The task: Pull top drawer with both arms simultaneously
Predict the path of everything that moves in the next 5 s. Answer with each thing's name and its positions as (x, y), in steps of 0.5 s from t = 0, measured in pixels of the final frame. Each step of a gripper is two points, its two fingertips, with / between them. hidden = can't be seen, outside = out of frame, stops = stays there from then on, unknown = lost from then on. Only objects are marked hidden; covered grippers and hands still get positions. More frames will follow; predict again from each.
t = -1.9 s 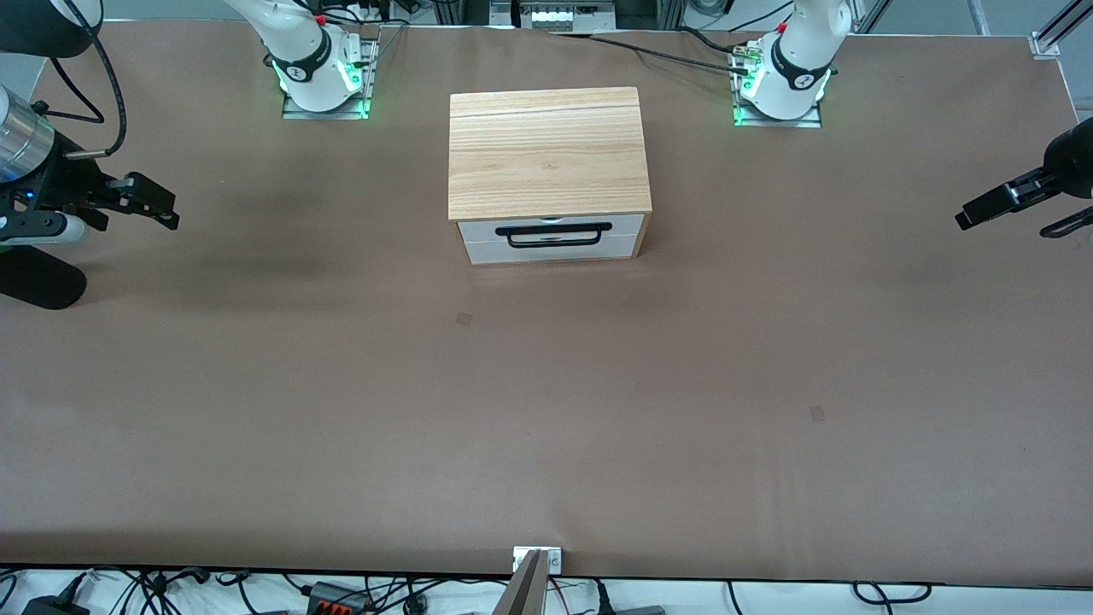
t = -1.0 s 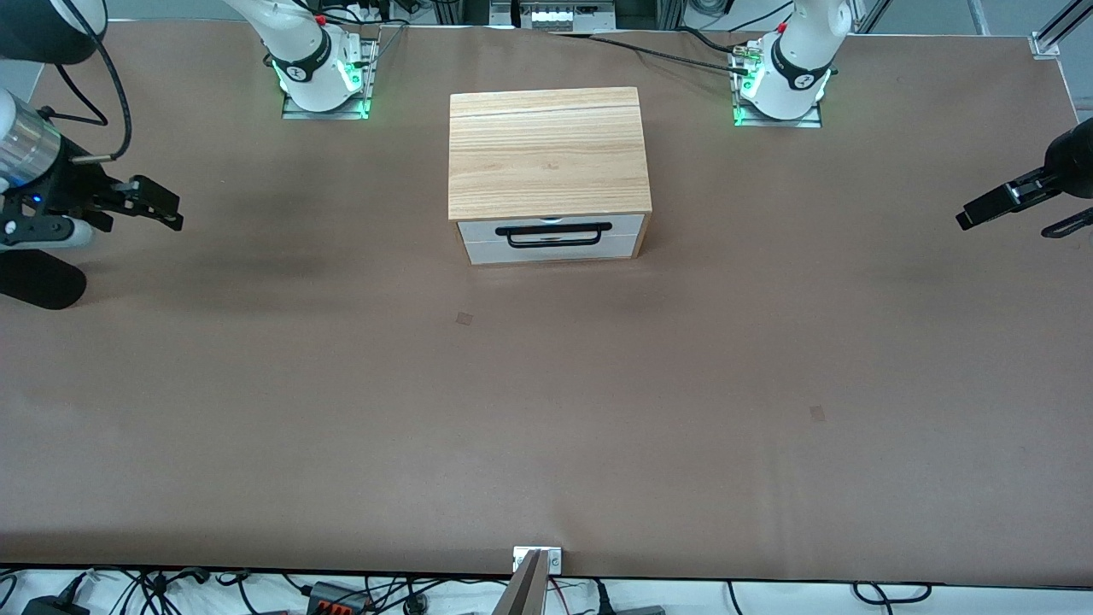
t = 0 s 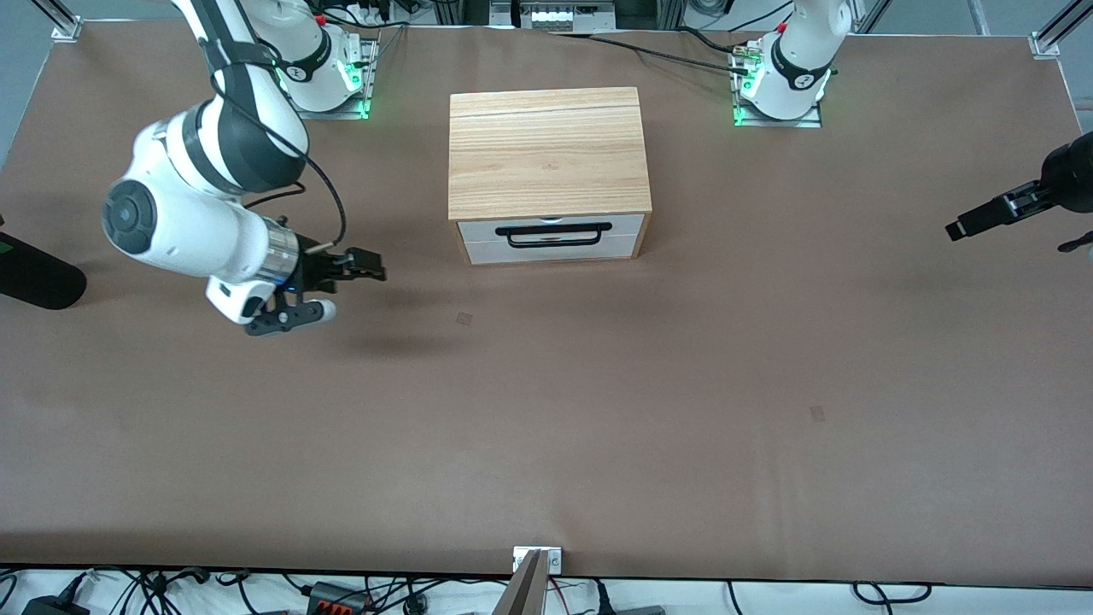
robot's left gripper: (950, 233)/(1006, 212) (872, 251)/(910, 237) (783, 288)/(801, 292) (739, 305)/(743, 318) (668, 290)/(666, 302) (622, 267)/(620, 279) (608, 254)/(607, 263) (600, 242)/(600, 250) (589, 238)/(588, 244) stops
robot's right gripper: (330, 288)/(376, 276) (427, 276)/(460, 261) (477, 270)/(495, 250) (494, 270)/(495, 253) (509, 258)/(509, 243) (513, 250)/(513, 238) (521, 242)/(521, 231) stops

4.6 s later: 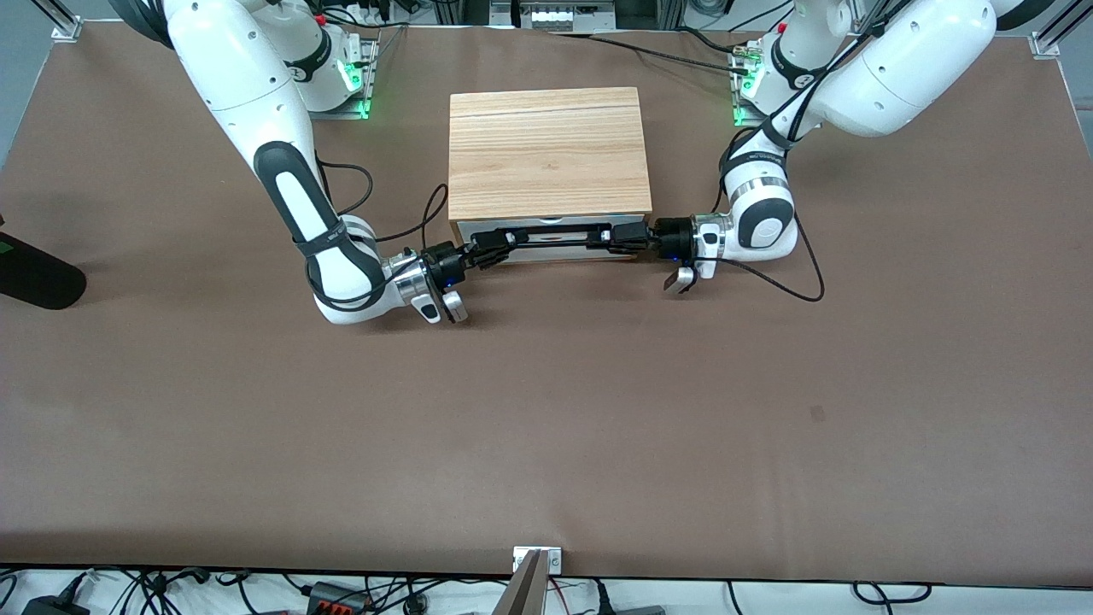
white-front wooden drawer with black handle: (550, 178) (550, 178) (550, 178) (550, 180) (550, 189) (552, 202) (552, 212) (552, 221) (553, 227) stops
robot's left gripper: (585, 239)/(584, 244) (584, 239)/(583, 243) (582, 240)/(581, 244) (582, 242)/(581, 245) (584, 264)/(584, 268) (592, 275)/(592, 279) (593, 279)/(593, 285) (594, 280)/(594, 288) (593, 287)/(593, 291) stops
robot's right gripper: (526, 237)/(526, 234) (526, 237)/(526, 234) (526, 237)/(526, 234) (526, 239)/(526, 236) (529, 251)/(529, 248) (530, 266)/(530, 263) (531, 273)/(531, 270) (532, 287)/(532, 284) (531, 292)/(531, 289) (531, 296)/(531, 293) (520, 325)/(520, 315)

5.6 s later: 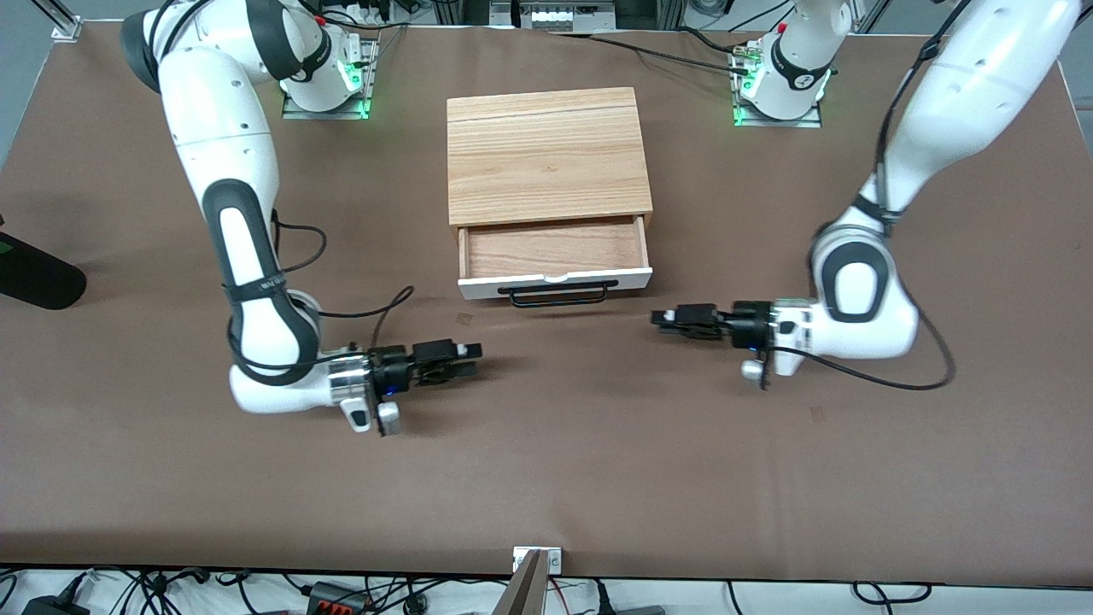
robot's left gripper: (651, 317)/(658, 327) (736, 303)/(760, 317) (819, 286)/(862, 303) (907, 258)/(976, 274) (941, 266)/(1013, 270) (950, 263)/(1023, 267) (965, 249)/(1039, 250) (963, 220)/(1036, 219) (956, 207)/(1029, 210) (952, 206)/(1024, 201) (951, 209)/(1022, 204)
robot's right gripper: (473, 367)/(480, 350) (402, 367)/(424, 351) (315, 339)/(352, 333) (213, 315)/(266, 316) (95, 286)/(155, 292) (68, 271)/(135, 275) (95, 246)/(158, 249) (108, 234)/(171, 236) stops

